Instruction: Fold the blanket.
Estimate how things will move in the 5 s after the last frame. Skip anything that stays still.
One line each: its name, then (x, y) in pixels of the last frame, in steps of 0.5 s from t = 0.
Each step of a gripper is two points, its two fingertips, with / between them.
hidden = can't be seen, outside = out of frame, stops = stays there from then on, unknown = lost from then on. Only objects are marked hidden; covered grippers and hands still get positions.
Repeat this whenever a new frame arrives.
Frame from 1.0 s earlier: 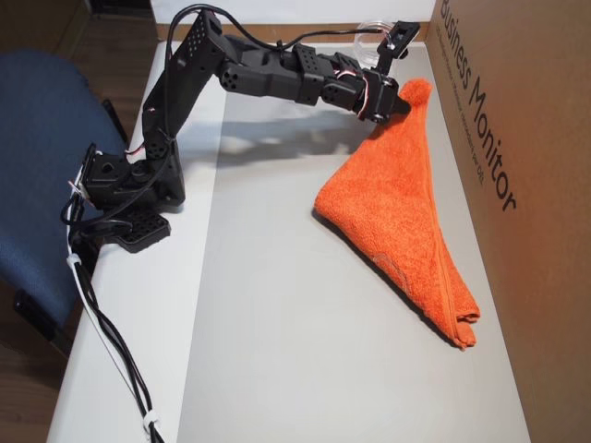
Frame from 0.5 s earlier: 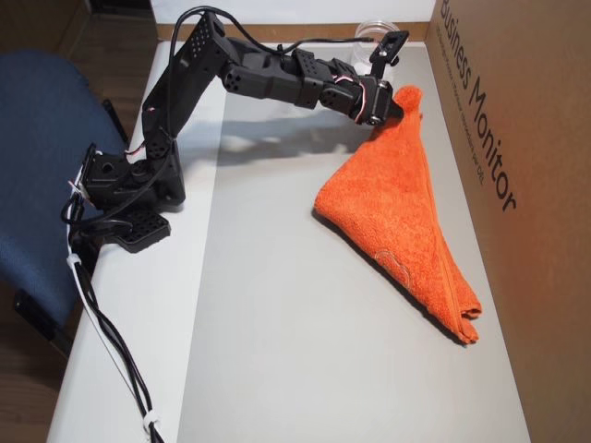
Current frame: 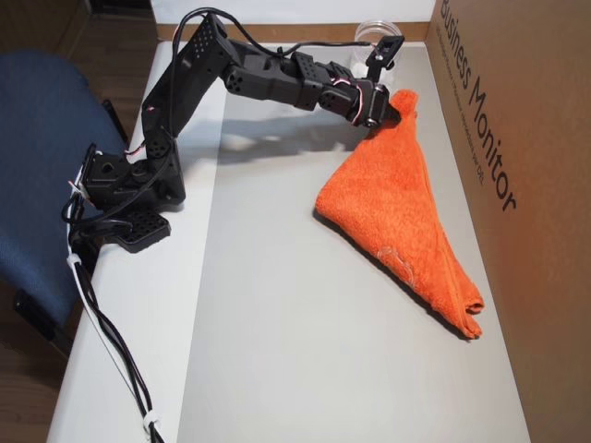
black robot gripper: (399, 120)/(401, 115) (400, 118)/(402, 114) (396, 114)/(398, 109) (388, 108)/(390, 104) (386, 98)/(388, 94) (387, 76)/(388, 71) (387, 54)/(388, 49) (396, 66)/(397, 60) (395, 92)/(397, 86) (359, 97)/(362, 90) (331, 105)/(334, 98)

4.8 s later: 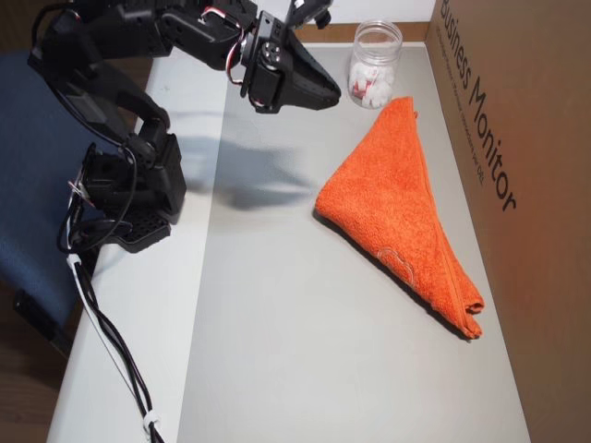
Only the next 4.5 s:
black robot gripper: (338, 100)/(341, 93) (320, 113)/(323, 106) (302, 126)/(305, 119) (291, 137)/(293, 130) (288, 144)/(291, 138) (286, 157)/(289, 151) (271, 179)/(274, 173) (253, 202)/(256, 197) (245, 207)/(248, 202) (237, 211)/(241, 207)

